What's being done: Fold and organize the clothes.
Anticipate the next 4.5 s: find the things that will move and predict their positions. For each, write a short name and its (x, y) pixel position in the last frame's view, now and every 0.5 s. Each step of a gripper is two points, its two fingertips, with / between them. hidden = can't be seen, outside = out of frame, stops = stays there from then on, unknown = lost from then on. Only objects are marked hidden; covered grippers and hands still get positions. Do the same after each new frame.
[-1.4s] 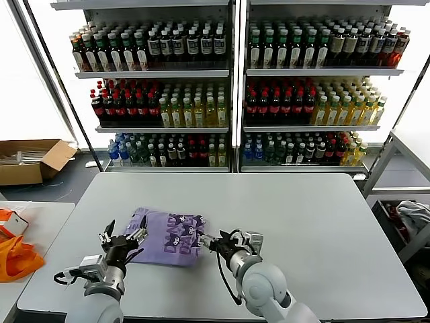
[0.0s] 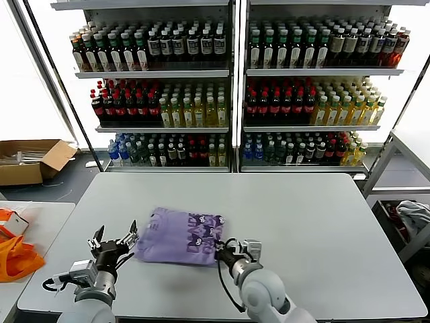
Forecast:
folded purple printed shirt: (181, 238) (205, 234) (228, 230) (243, 227) stops
robot's left gripper: (105, 225)/(136, 220) (113, 223)/(143, 219) (117, 227)/(147, 222) (92, 223)/(124, 217) (78, 231)/(111, 223) (72, 233)/(106, 224) (75, 227)/(109, 218) (91, 224)/(124, 217) (102, 223)/(135, 217) (105, 220)/(137, 216)
robot's right gripper: (218, 243)/(216, 243) (276, 230)/(272, 230) (296, 215)/(278, 220) (280, 231)/(254, 239) (281, 238)/(255, 241) (286, 243)/(261, 243) (327, 223)/(299, 221) (351, 223)/(320, 219) (360, 224)/(328, 218) (363, 225)/(330, 220)

